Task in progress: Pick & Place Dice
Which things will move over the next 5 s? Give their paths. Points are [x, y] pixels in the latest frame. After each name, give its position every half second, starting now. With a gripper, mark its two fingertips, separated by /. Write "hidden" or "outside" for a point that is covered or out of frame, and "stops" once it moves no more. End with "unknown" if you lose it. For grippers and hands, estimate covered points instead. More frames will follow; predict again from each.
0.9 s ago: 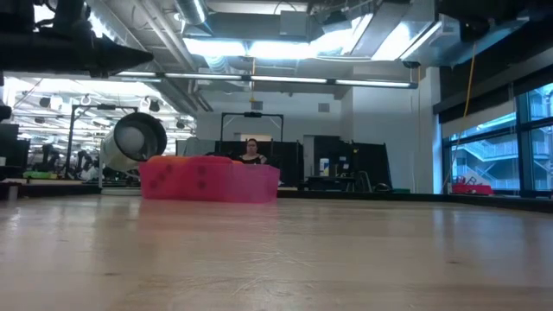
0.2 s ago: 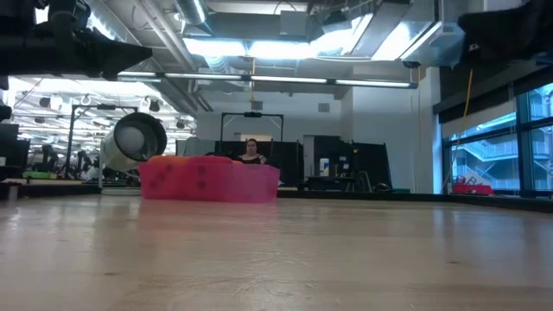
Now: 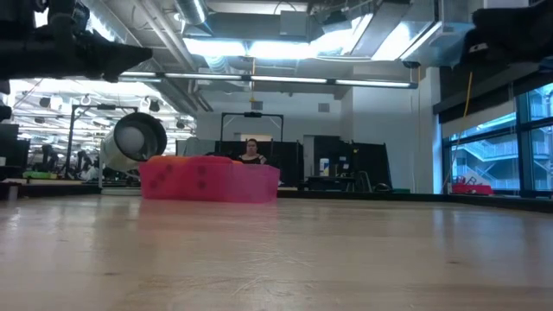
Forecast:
robot's left gripper: [153, 59]/[153, 59] [154, 63]/[154, 63] [153, 86]/[153, 86] [152, 93]/[152, 93] stops
robot's right gripper: [475, 15]/[475, 15] [474, 22]/[474, 22] [460, 60]/[460, 60] [459, 76]/[457, 78] stops

